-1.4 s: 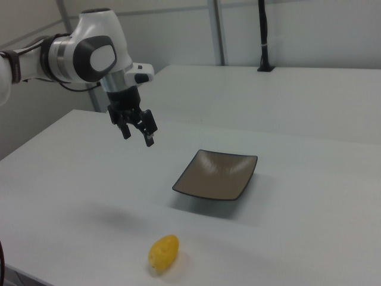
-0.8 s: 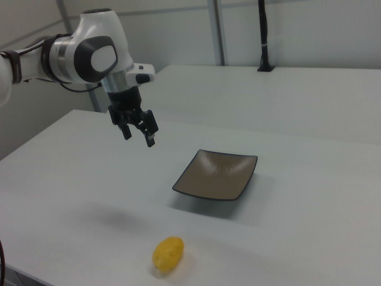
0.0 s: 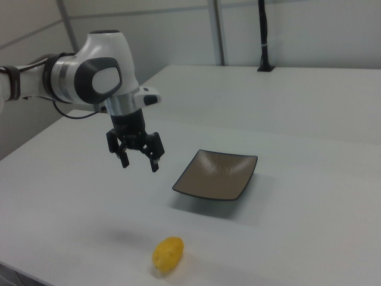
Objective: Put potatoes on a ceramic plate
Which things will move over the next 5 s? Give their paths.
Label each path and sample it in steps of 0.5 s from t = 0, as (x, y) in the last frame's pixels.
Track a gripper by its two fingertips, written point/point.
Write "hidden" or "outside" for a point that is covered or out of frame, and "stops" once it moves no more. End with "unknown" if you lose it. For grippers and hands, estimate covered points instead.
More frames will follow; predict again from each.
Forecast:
yellow potato: (168, 254) (168, 254) (168, 254) (168, 254) (168, 254) (169, 251) (176, 230) (187, 207) (199, 190) (210, 173) (211, 174)
gripper: (155, 170)/(128, 166) (161, 197)/(133, 191) (172, 227)/(145, 217) (180, 244)/(154, 233) (183, 255)/(158, 243) (180, 256)/(163, 248) (191, 232)/(173, 224) (196, 200)/(180, 191) (213, 189)/(199, 179) (222, 186)/(202, 171) (211, 179)/(191, 164)

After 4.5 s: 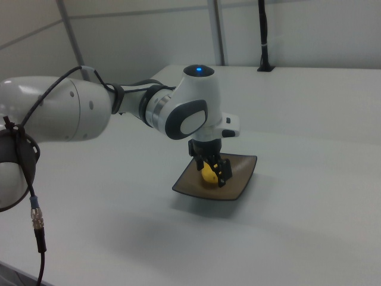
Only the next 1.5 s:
gripper: (222, 186)/(202, 171) (210, 178)/(190, 164) (194, 169)/(172, 160) (184, 153)/(160, 145)

